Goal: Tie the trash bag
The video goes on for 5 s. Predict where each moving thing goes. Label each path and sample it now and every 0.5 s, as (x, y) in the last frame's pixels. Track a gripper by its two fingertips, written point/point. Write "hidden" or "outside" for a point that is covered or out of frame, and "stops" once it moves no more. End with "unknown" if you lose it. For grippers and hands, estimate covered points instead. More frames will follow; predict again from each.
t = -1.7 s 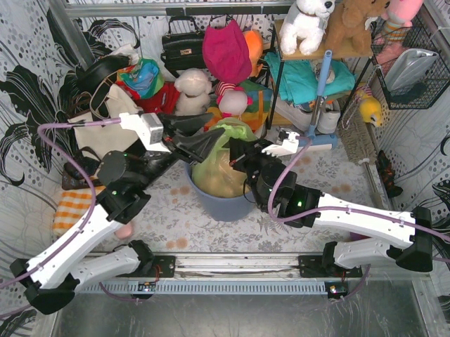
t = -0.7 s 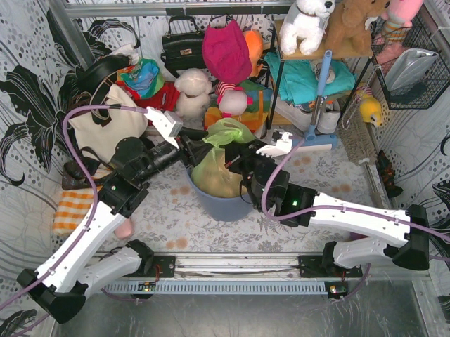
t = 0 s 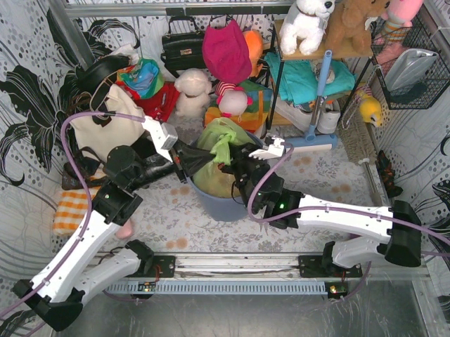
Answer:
robot's left gripper: (217, 155)/(217, 155) (218, 170)/(218, 171) (196, 136)/(207, 149) (203, 124)/(219, 141) (218, 127)/(223, 133) (214, 138)/(214, 138) (214, 155)/(214, 155) (216, 165)/(216, 165) (208, 158)/(214, 168) (196, 153)/(204, 164) (187, 143)/(196, 154)
robot's right gripper: (221, 140)/(221, 140) (225, 137)/(225, 137) (226, 136)/(226, 136) (225, 138)/(225, 138) (225, 138)/(225, 138) (221, 140)/(221, 140) (213, 134)/(213, 134) (209, 132)/(209, 132) (202, 133)/(202, 133) (194, 136)/(194, 136) (192, 138)/(192, 138)

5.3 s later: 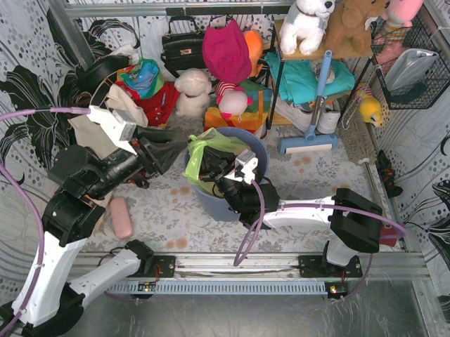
robot's left gripper: (180, 133)/(189, 143) (187, 126)/(199, 130) (191, 129)/(202, 132) (193, 132)/(201, 134) (196, 130)/(200, 131) (200, 129)/(200, 129) (205, 122)/(205, 122) (206, 119)/(206, 119) stops
robot's right gripper: (191, 139)/(191, 139) (192, 138)/(192, 138) (193, 138)/(193, 138) (193, 138)/(193, 138) (192, 138)/(192, 138) (194, 138)/(194, 138) (201, 146)/(202, 145) (212, 157)/(217, 151) (203, 164)/(212, 152) (197, 163)/(202, 161) (191, 161)/(193, 162)

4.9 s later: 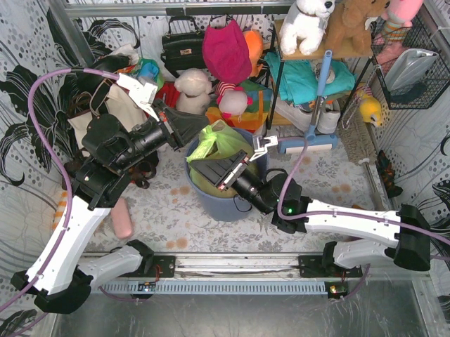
robot's left gripper: (208, 119)/(208, 119) (208, 119)/(208, 119) (208, 119)/(208, 119) (208, 119)/(208, 119) (208, 119)/(208, 119) (212, 114)/(212, 114) (217, 107)/(217, 107) (224, 106)/(224, 106) (224, 109)/(224, 109) (224, 111)/(225, 112) (212, 103)/(227, 108)
robot's right gripper: (192, 161)/(194, 163) (198, 152)/(198, 154) (200, 149)/(201, 151) (194, 146)/(195, 148) (193, 150)/(193, 150) (197, 158)/(197, 158) (200, 178)/(200, 178) (201, 198)/(201, 198) (209, 213)/(209, 213) (217, 228)/(217, 228) (221, 209)/(228, 201)

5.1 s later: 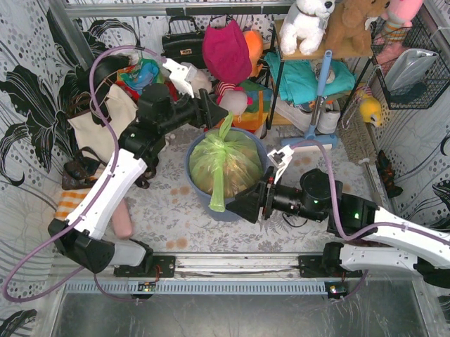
robot's left gripper: (214, 106)/(228, 111) (224, 122)/(237, 126) (233, 126)/(233, 126) (234, 127)/(234, 127) (234, 128)/(234, 128) (234, 131)/(234, 131) (232, 130)/(232, 130) (234, 110)/(234, 110) (233, 121)/(233, 121) (225, 100)/(225, 100) (221, 118)/(221, 118)
robot's right gripper: (227, 205)/(234, 197) (239, 195)/(248, 185) (235, 199)/(245, 176) (227, 206)/(227, 179) (210, 199)/(209, 178) (204, 186)/(205, 177) (206, 181)/(206, 181) (204, 190)/(204, 190) (224, 203)/(224, 203) (226, 190)/(226, 190) (234, 202)/(235, 201)

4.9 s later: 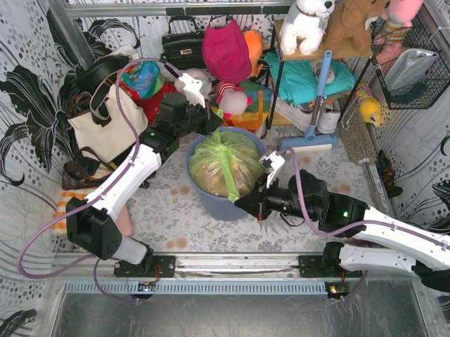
green trash bag: (226, 162) (224, 161) (224, 161) (225, 159) (226, 158) (225, 158) (224, 158) (222, 153) (220, 148) stops
blue trash bin: (226, 173) (226, 173) (226, 173) (226, 173) (226, 172) (226, 172) (226, 172) (224, 169) (221, 165) (218, 162) (218, 161)
robot's left gripper: (222, 119)/(222, 119) (220, 112)/(220, 112) (221, 112)/(221, 112) (218, 110)/(218, 110) (211, 110)/(211, 110) (206, 109)/(206, 109) (207, 103)/(213, 105) (221, 98)/(221, 98) (227, 89)/(227, 89) (227, 101)/(229, 103) (194, 71)/(209, 81)
robot's right gripper: (235, 203)/(235, 203) (224, 187)/(238, 180) (224, 193)/(234, 189) (243, 176)/(243, 176) (259, 172)/(259, 172) (261, 175)/(261, 175) (241, 187)/(241, 187) (233, 156)/(233, 156) (222, 113)/(222, 113) (224, 126)/(224, 126) (222, 107)/(232, 103)

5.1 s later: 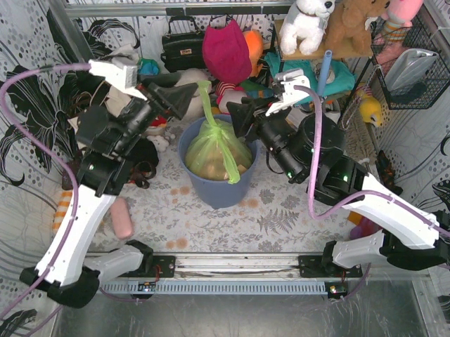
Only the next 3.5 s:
robot's left gripper: (178, 73)/(195, 82) (152, 127)/(174, 125) (140, 153)/(162, 146) (133, 177)/(155, 165) (141, 167)/(164, 162) (145, 158)/(168, 156) stops
robot's right gripper: (230, 102)/(241, 99) (274, 109)/(290, 109) (304, 153)/(329, 158) (320, 163)/(344, 170) (317, 164)/(342, 168) (312, 164)/(336, 165) stops

